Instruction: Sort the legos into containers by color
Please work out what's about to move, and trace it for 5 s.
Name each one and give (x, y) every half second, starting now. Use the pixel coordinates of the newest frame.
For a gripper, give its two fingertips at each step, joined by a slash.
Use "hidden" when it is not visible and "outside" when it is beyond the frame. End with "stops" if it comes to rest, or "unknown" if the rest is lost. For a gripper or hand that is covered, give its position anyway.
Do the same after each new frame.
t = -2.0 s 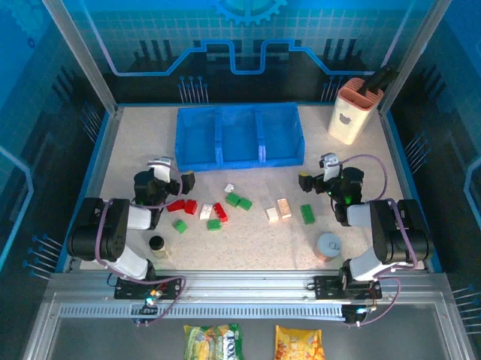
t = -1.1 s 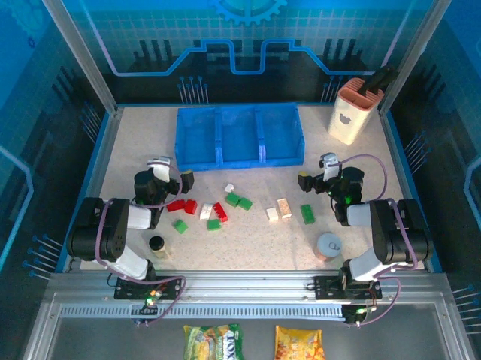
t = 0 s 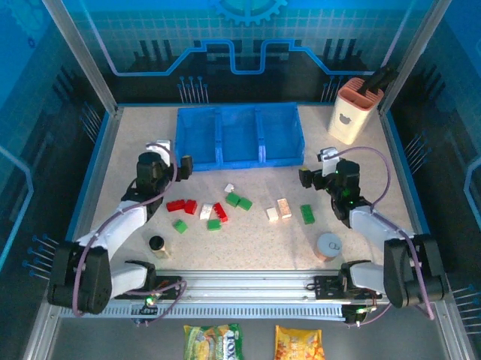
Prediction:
small red lego brick: (190, 207) (190, 207) (190, 207) (190, 207) (190, 207) (190, 207) (191, 206) (207, 183) hidden hidden hidden
robot's left gripper: (160, 156)/(186, 158) (167, 181)/(189, 179) (179, 205)/(195, 205) (180, 212)/(196, 212) (183, 209)/(197, 210) (186, 205)/(197, 206) (187, 205)/(196, 206) (202, 181)/(210, 182) (243, 159)/(250, 160) (267, 152)/(274, 152) (274, 145)/(282, 145)
robot's right gripper: (304, 168)/(329, 161) (306, 171)/(331, 170) (308, 180)/(332, 179) (311, 181)/(336, 181) (312, 183)/(337, 183) (313, 181)/(338, 181) (314, 182)/(339, 182) (315, 181)/(341, 181) (317, 182)/(343, 182) (319, 183)/(344, 183) (320, 186)/(346, 186)

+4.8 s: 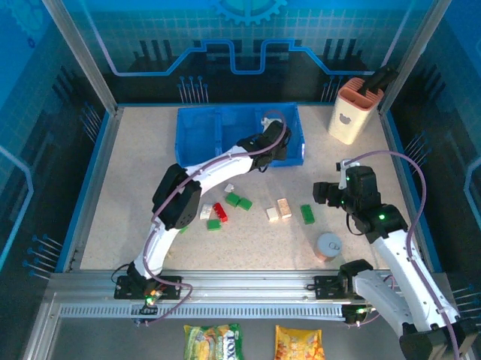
long green lego brick: (307, 214) (307, 214) (307, 214) (307, 214) (307, 214) (307, 214) (303, 210) (292, 199) (280, 188) (258, 170) (244, 155)
robot's left gripper: (271, 146)/(279, 147) (273, 144)/(284, 145) (273, 146)/(284, 146) (261, 158)/(273, 160) (226, 179)/(238, 180) (189, 179)/(203, 179) (179, 183)/(193, 184) (176, 177)/(190, 178) (171, 175)/(186, 175) stops
robot's right gripper: (319, 185)/(345, 185) (320, 187)/(346, 187) (318, 188)/(341, 189) (310, 196)/(331, 197) (302, 203)/(321, 201) (301, 209)/(317, 207) (301, 213)/(313, 212) (302, 214)/(310, 213) (287, 195)/(295, 193) (249, 172)/(256, 170) (238, 156)/(245, 154)

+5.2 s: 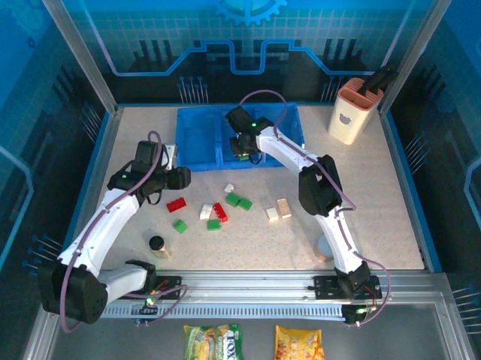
long red lego brick: (176, 205) (176, 205) (176, 205) (176, 205) (176, 205) (176, 205) (176, 205) (178, 201) (181, 197) (200, 177) hidden
robot's left gripper: (172, 175)/(187, 175) (171, 175)/(187, 176) (171, 175)/(187, 176) (172, 176)/(187, 176) (174, 182)/(189, 183) (163, 195)/(186, 192) (164, 206)/(187, 197) (169, 207)/(186, 200) (173, 203)/(188, 197) (191, 179)/(207, 174) (229, 161)/(245, 160)
robot's right gripper: (239, 152)/(246, 151) (237, 154)/(245, 153) (235, 152)/(245, 151) (242, 153)/(253, 151) (252, 179)/(263, 176) (259, 189)/(270, 185) (264, 190)/(275, 186) (269, 191)/(280, 187) (273, 192)/(284, 188) (290, 199)/(301, 197) (305, 199)/(315, 199)

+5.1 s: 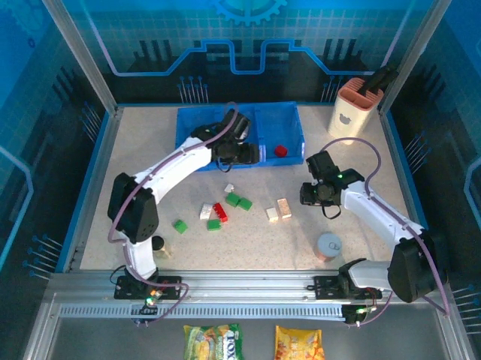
robot's left gripper: (237, 159)/(254, 159) (270, 149)/(286, 150) (280, 133)/(295, 135) (279, 136)/(293, 138) (278, 133)/(295, 136) (278, 127)/(297, 130) (267, 135)/(286, 139) (208, 156)/(227, 157) (175, 171)/(195, 169) (169, 179)/(189, 176) (167, 177)/(187, 174)
robot's right gripper: (305, 198)/(316, 198) (305, 198)/(316, 199) (306, 197)/(316, 198) (308, 199)/(318, 199) (308, 198)/(319, 199) (308, 199)/(319, 200) (303, 202)/(314, 202) (285, 204)/(296, 203) (257, 199)/(268, 197) (233, 201)/(244, 197) (226, 201)/(238, 195)

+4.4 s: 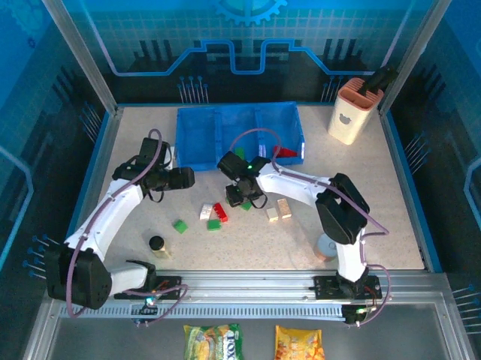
small green lego brick: (233, 200) (233, 199) (233, 199) (234, 199) (233, 194) (234, 180) (234, 160) (234, 151) (233, 153) stops
robot's right gripper: (235, 201)/(246, 197) (226, 201)/(239, 195) (228, 204)/(238, 199) (229, 203)/(237, 199) (229, 198)/(236, 194) (229, 182)/(237, 179) (230, 154)/(238, 152) (230, 150)/(238, 148) (227, 151)/(235, 150) (228, 155)/(238, 154) (232, 150)/(243, 150)

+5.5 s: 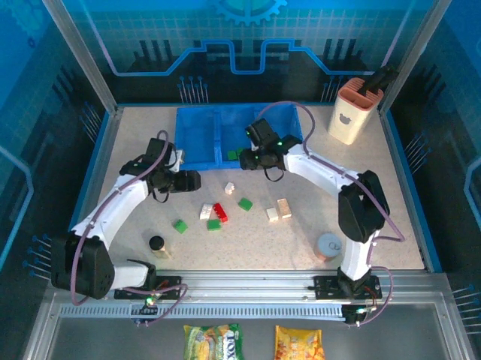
white lego brick: (206, 211) (206, 211) (206, 211) (206, 211) (204, 211) (204, 209) (204, 204) (202, 190) (198, 161) (199, 150) (200, 155)
robot's left gripper: (179, 185)/(197, 184) (192, 199)/(211, 198) (195, 210)/(213, 208) (194, 217)/(210, 216) (197, 213)/(211, 214) (199, 211)/(208, 212) (199, 209)/(208, 210) (198, 191)/(206, 191) (192, 159)/(200, 158) (195, 148)/(203, 147) (196, 156)/(204, 156)
robot's right gripper: (244, 163)/(255, 162) (254, 179)/(265, 177) (256, 193)/(268, 190) (258, 195)/(270, 193) (261, 196)/(272, 193) (262, 196)/(274, 193) (262, 197)/(274, 195) (265, 197)/(277, 194) (269, 197)/(281, 194) (273, 197)/(285, 194) (275, 200)/(287, 197)

